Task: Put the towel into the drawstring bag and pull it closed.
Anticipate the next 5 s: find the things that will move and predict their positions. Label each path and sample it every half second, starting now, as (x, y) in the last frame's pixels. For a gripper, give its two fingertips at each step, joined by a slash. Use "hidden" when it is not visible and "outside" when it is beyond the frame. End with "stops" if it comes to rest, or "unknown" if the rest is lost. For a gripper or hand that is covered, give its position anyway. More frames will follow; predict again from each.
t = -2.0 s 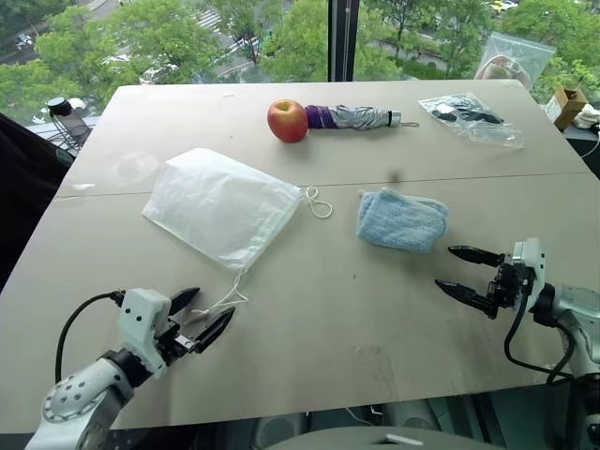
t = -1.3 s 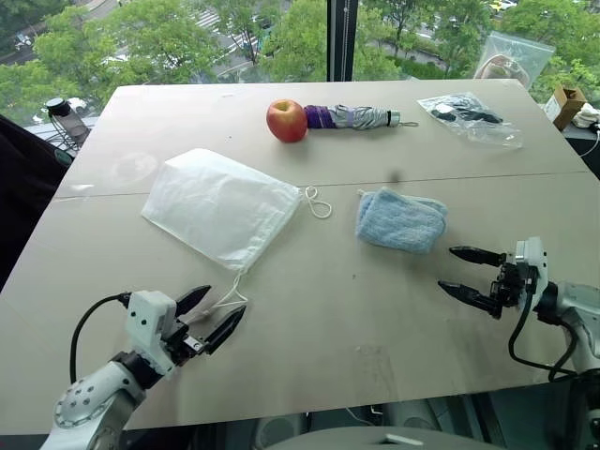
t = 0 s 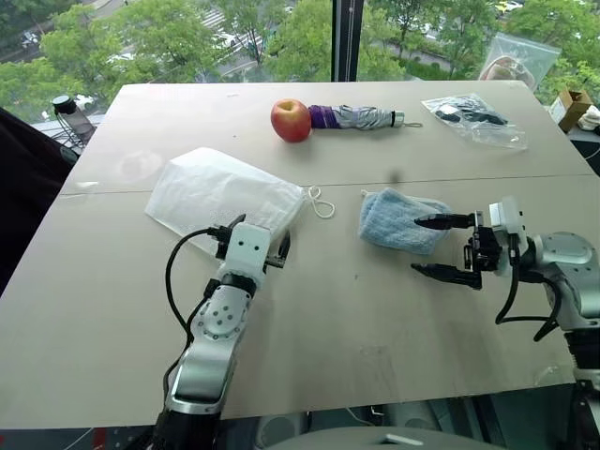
white drawstring bag: (226, 205) (226, 205) (226, 205) (221, 203) (210, 197) (199, 190) (222, 176) (237, 170) (243, 170) (246, 174) (254, 180)
light blue towel: (404, 221) (404, 221) (404, 221) (404, 221) (404, 221) (404, 221) (404, 221) (410, 210) (405, 207) (378, 208) (342, 209)
left gripper: (246, 214)/(288, 229) (244, 210)/(285, 223) (242, 209)/(282, 223) (237, 208)/(276, 225) (224, 204)/(255, 218) (224, 200)/(237, 207) (233, 181)/(240, 185) (241, 168)/(247, 171) (247, 164)/(253, 167) (258, 160)/(263, 163) (273, 162)/(278, 165)
right gripper: (413, 221)/(411, 265) (415, 223)/(410, 266) (416, 221)/(409, 263) (416, 219)/(409, 261) (416, 218)/(408, 260) (415, 216)/(407, 258) (432, 208)/(411, 235) (434, 199)/(415, 221) (421, 213)/(412, 222) (394, 217)/(388, 222) (358, 219)/(354, 223)

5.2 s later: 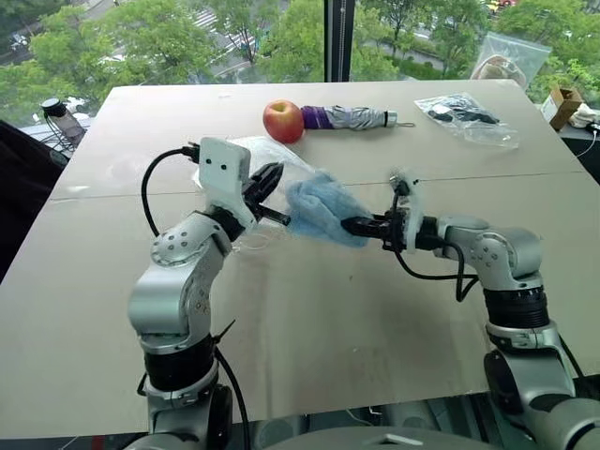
white drawstring bag: (257, 183) (242, 155) (262, 146) (299, 171) (300, 176) (301, 182) (297, 183) (298, 184) stops
light blue towel: (327, 209) (310, 212) (304, 193) (312, 184) (308, 185) (304, 187) (297, 189) (298, 190) (299, 189) (302, 188) (305, 188)
left gripper: (279, 163)/(283, 166) (297, 172)/(301, 175) (302, 179)/(306, 183) (306, 172)/(310, 175) (304, 167)/(307, 170) (301, 162)/(305, 165) (297, 157)/(300, 159) (296, 159)/(300, 162) (300, 163)/(304, 166) (281, 161)/(295, 164) (263, 201)/(283, 207)
right gripper: (344, 220)/(340, 224) (324, 221)/(320, 225) (318, 197)/(314, 200) (328, 187)/(323, 192) (330, 196)/(316, 203) (332, 205)/(309, 214) (347, 222)/(324, 244) (338, 231)/(321, 251) (378, 170)/(370, 178) (403, 130)/(398, 132) (395, 137)/(390, 139)

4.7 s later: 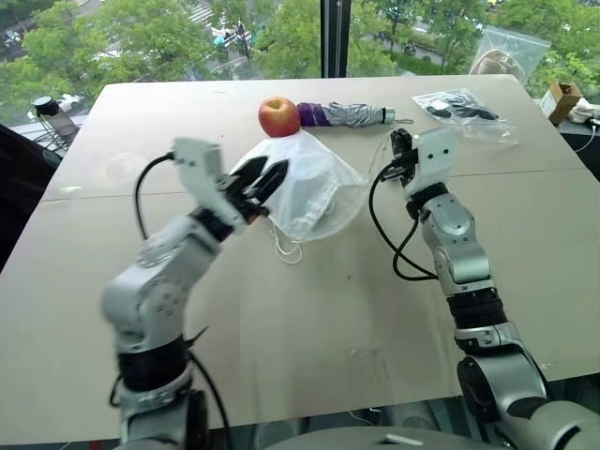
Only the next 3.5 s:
white drawstring bag: (300, 185) (303, 186) (304, 186) (303, 189) (298, 174) (301, 173) (307, 178) (312, 182)
left gripper: (266, 157)/(288, 160) (262, 231)/(280, 238) (269, 231)/(290, 238) (283, 237)/(292, 240) (196, 201)/(201, 201) (188, 201)/(200, 202) (207, 213)/(228, 216) (225, 225)/(256, 230)
right gripper: (399, 130)/(394, 133) (393, 141)/(387, 143) (393, 141)/(387, 144) (394, 144)/(389, 147) (427, 133)/(421, 136) (426, 152)/(419, 156) (415, 179)/(405, 186) (404, 206)/(392, 215)

